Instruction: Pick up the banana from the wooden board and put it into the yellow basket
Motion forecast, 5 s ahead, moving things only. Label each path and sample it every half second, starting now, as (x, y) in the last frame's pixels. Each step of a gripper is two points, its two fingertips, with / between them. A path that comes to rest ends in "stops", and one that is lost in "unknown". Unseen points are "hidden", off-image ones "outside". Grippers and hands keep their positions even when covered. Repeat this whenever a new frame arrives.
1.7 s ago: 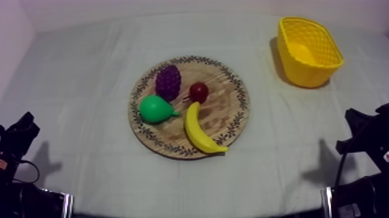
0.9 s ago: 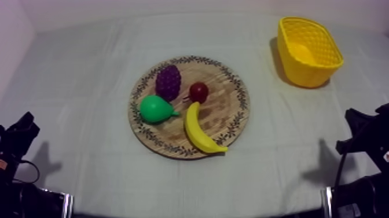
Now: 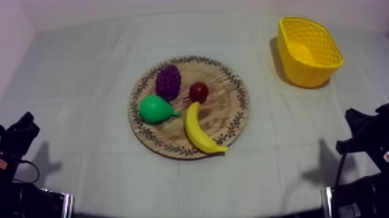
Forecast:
robot's right gripper: (348, 112)/(349, 112) (348, 112)/(349, 112) (349, 108)/(349, 108) (352, 71)/(352, 71) (316, 35)/(317, 35) (272, 27)/(273, 27) (239, 63)/(239, 62) (221, 78)/(222, 77) (216, 80)/(217, 80) (192, 101)/(235, 81) (184, 108)/(237, 86)

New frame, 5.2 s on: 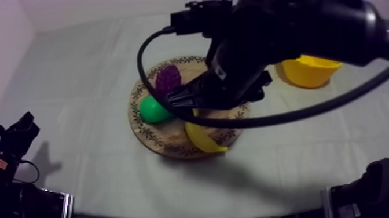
yellow banana: (200, 130) (200, 130) (200, 130) (201, 130) (212, 121) (247, 79) (283, 37) (314, 7) (323, 26) (315, 39) (306, 52)
robot's right gripper: (185, 117)/(234, 96) (177, 124)/(219, 103) (179, 133)/(214, 113) (178, 136)/(208, 119) (190, 130)/(204, 122) (205, 96)/(220, 89) (254, 2)/(269, 1) outside (312, 20)/(324, 21) (303, 27)/(330, 29) (327, 21)/(336, 23)

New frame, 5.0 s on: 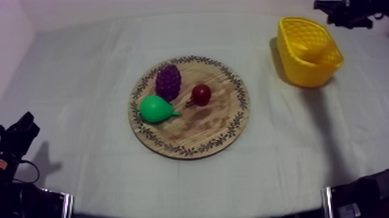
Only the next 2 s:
robot's right gripper: (327, 21)/(336, 23) (346, 30)/(346, 30) (338, 73)/(338, 73) (340, 105)/(340, 104) (346, 112)/(347, 112)

